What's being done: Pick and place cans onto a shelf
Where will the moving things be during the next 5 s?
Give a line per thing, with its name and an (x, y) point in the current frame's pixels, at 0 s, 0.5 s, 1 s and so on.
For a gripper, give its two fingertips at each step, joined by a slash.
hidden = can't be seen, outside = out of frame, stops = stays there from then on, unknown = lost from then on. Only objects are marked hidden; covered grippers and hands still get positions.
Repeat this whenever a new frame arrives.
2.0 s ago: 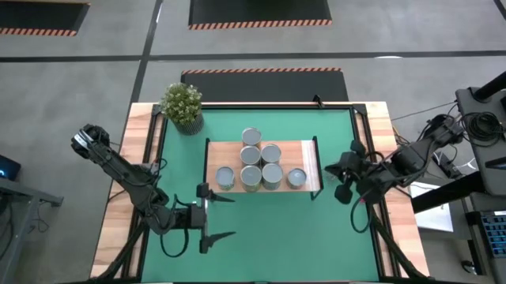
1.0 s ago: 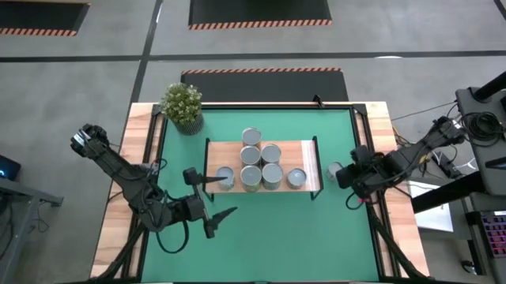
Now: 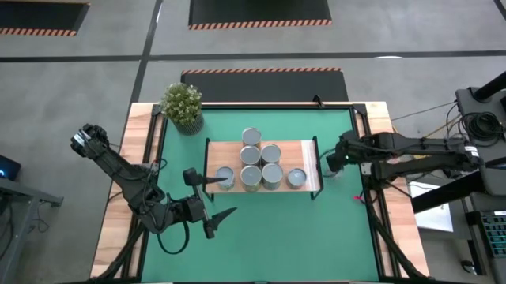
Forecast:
robot's right gripper: (339, 155)/(339, 155) (342, 160)/(342, 160) (335, 164)/(336, 163) (328, 167)/(341, 161) (329, 169)/(344, 162) (330, 168)/(343, 163) (332, 167)/(341, 163) (326, 165)/(341, 159) (327, 166)/(342, 160) (328, 169)/(343, 164) (333, 167)/(344, 162)

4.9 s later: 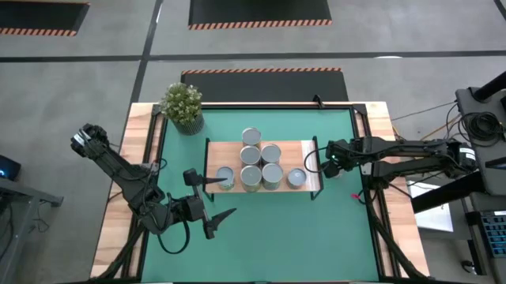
short silver can: (335, 170) hidden hidden (310, 141) (304, 149) (301, 154) (301, 155) (300, 157) (297, 159) stops
robot's right gripper: (331, 169)/(343, 164) (335, 145)/(348, 140) (321, 130)/(334, 122) (304, 144)/(314, 133) (295, 153)/(304, 140) (293, 154)/(302, 141) (293, 154)/(303, 139) (304, 151)/(307, 146) (298, 151)/(298, 151) stops

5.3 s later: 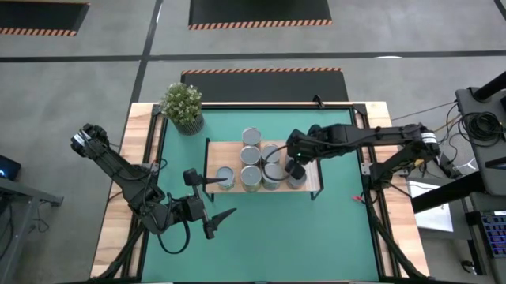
robot's left gripper: (227, 180)/(236, 207) (227, 179)/(236, 207) (227, 180)/(236, 207) (227, 180)/(236, 207) (227, 180)/(236, 207) (227, 180)/(235, 208) (214, 193)/(216, 219) (209, 209)/(209, 214) (216, 216)/(216, 216) (194, 197)/(194, 197) (193, 177)/(193, 177)
robot's right gripper: (295, 154)/(295, 154) (295, 156)/(295, 156) (297, 155)/(297, 155) (309, 156)/(309, 156) (305, 158)/(305, 158) (307, 156)/(307, 156) (308, 182)/(308, 181) (311, 190)/(311, 189) (319, 183)/(319, 183) (323, 180)/(323, 180) (325, 179)/(325, 179)

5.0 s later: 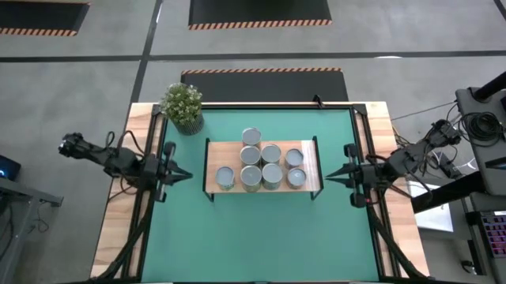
robot's left gripper: (193, 177)/(193, 177) (195, 176)/(195, 176) (193, 166)/(193, 166) (199, 171)/(199, 171) stops
robot's right gripper: (325, 179)/(325, 179) (331, 175)/(331, 175) (339, 170)/(339, 170) (336, 175)/(336, 175) (326, 180)/(326, 180) (323, 176)/(323, 175) stops

